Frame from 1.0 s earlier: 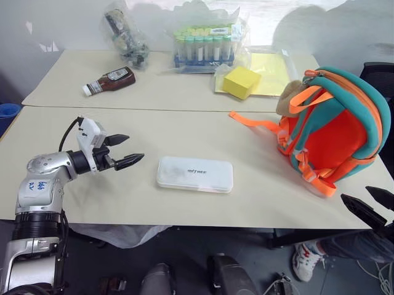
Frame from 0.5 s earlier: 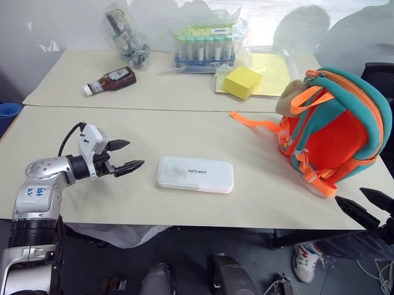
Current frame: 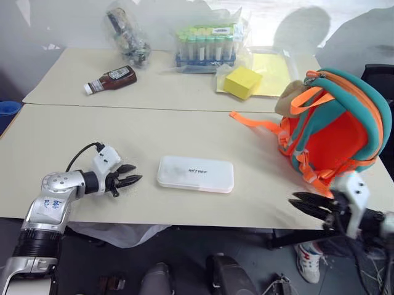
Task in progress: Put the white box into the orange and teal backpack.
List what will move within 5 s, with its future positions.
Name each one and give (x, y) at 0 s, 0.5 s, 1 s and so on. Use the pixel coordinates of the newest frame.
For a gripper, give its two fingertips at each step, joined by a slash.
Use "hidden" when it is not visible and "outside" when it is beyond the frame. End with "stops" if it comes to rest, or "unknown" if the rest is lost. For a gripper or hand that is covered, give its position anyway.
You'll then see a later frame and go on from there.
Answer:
white plastic box: (195, 175) (203, 175) (214, 176) (216, 175) (216, 172) (215, 165) (203, 129) (192, 122) (196, 108) (199, 94) hidden
orange and teal backpack: (336, 126) (336, 126) (336, 126) (336, 126) (336, 126) (336, 126) (336, 126) (334, 118) (314, 128) (293, 138) (290, 139)
beige plush zipper charm: (291, 99) (291, 99) (291, 99) (291, 99) (291, 99) (291, 99) (291, 99) (297, 85) (282, 109) (267, 134) (261, 140)
left gripper: (142, 176)/(136, 167) (166, 170)/(166, 167) (172, 172)/(167, 168) (188, 170)/(183, 172) (205, 169)/(200, 172) (205, 164)/(200, 167) (191, 131)/(187, 135) (186, 125)/(182, 130) (185, 115)/(180, 119) (184, 105)/(179, 108) (217, 116)/(213, 116)
right gripper: (288, 200)/(292, 194) (257, 176)/(259, 173) (257, 177)/(258, 175) (253, 175)/(254, 173) (260, 174)/(264, 171) (278, 173)/(291, 167) (287, 136)/(311, 133) (286, 120)/(309, 113) (283, 145)/(302, 135) (281, 170)/(296, 157) (274, 174)/(289, 160)

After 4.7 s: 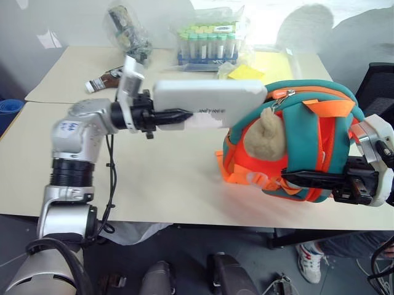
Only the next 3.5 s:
orange and teal backpack: (291, 139) (289, 139) (278, 139) (280, 137) (281, 135) (285, 134) (289, 132) (289, 132)
beige plush zipper charm: (265, 136) (257, 142) (244, 145) (242, 134) (240, 122) (228, 109) (217, 130) (211, 140)
left gripper: (193, 114)/(188, 116) (233, 118)/(229, 116) (251, 126)/(251, 111) (246, 127)/(243, 112) (240, 128)/(236, 112) (221, 119)/(217, 103) (208, 137)/(203, 117) (172, 142)/(169, 119)
right gripper: (281, 175)/(295, 160) (269, 174)/(284, 160) (260, 176)/(275, 163) (259, 173)/(274, 160) (258, 170)/(273, 158) (269, 168)/(285, 156) (288, 170)/(305, 156) (345, 170)/(358, 151)

